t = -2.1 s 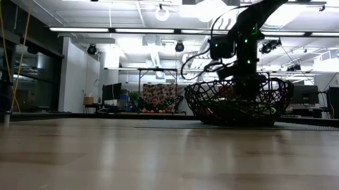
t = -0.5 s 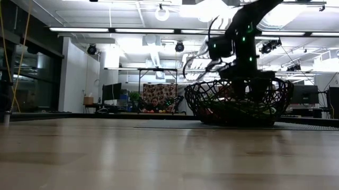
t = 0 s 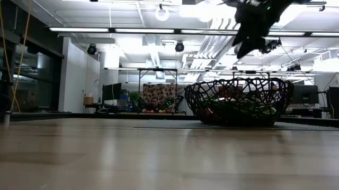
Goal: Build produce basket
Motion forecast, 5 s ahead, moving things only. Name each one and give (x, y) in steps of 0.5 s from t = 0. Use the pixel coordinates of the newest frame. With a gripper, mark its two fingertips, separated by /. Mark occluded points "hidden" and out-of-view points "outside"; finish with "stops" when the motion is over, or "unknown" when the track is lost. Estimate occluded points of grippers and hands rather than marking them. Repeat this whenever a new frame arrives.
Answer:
robot's left gripper: outside outside outside outside outside outside outside (27, 6)/outside outside outside outside
robot's right gripper: (233, 48)/(237, 58) outside/(216, 14) outside/(217, 3) outside outside outside outside outside outside outside (223, 0)/(223, 0)

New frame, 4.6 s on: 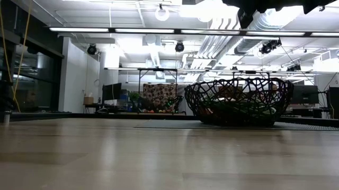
tan potato: hidden hidden hidden (54, 11) hidden (148, 2) (151, 1) (154, 0) (155, 0) hidden hidden
robot's left gripper: outside outside outside (142, 4)/outside outside (156, 2)/outside (158, 5)/outside (160, 3)/outside (160, 4)/outside outside outside
robot's right gripper: (223, 0)/(223, 0) (223, 0)/(223, 0) (223, 1)/(223, 1) (224, 1)/(224, 1) outside outside (204, 2)/(203, 10) outside outside outside outside

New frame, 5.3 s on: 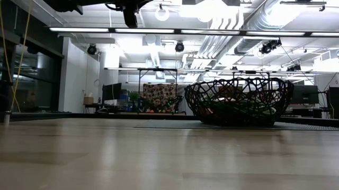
robot's left gripper: outside outside outside outside outside outside outside outside outside outside (130, 12)/outside

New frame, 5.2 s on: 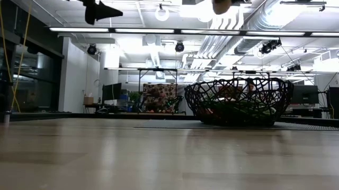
tan potato: (221, 3) (230, 13) (235, 21) (249, 58) (256, 88) (257, 98) stops
robot's left gripper: (124, 13)/outside outside outside outside outside outside outside outside outside outside outside
robot's right gripper: (216, 3)/(219, 10) (224, 10)/(229, 22) (224, 8)/(230, 20) (246, 62)/(256, 68) (245, 98)/(258, 98) (244, 104)/(259, 104) (246, 105)/(263, 104) (238, 80)/(251, 83) (229, 14)/(232, 36) outside/(217, 13) outside/(217, 11)

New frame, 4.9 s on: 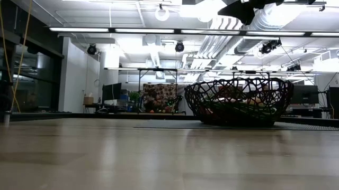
round orange fruit: hidden hidden hidden hidden hidden hidden hidden (284, 35) (208, 10) (181, 0) (183, 0)
robot's right gripper: outside/(217, 12) outside/(277, 26) outside outside outside outside outside (221, 22)/(221, 52) outside/(167, 6) outside/(183, 0) outside/(181, 3)

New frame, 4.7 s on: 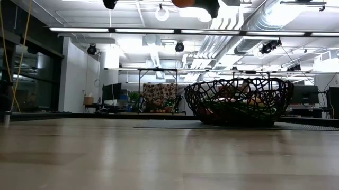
round orange fruit: (183, 0) (183, 0) (214, 37) (234, 79) (226, 96) (224, 96) (223, 96) stops
robot's right gripper: outside/(181, 3) outside/(182, 3) (210, 31)/(220, 38) (226, 86)/(240, 87) (216, 100)/(229, 100) (214, 99)/(228, 101) (214, 100)/(230, 101) (219, 80)/(231, 81) (220, 12)/(223, 35) outside outside/(214, 1)

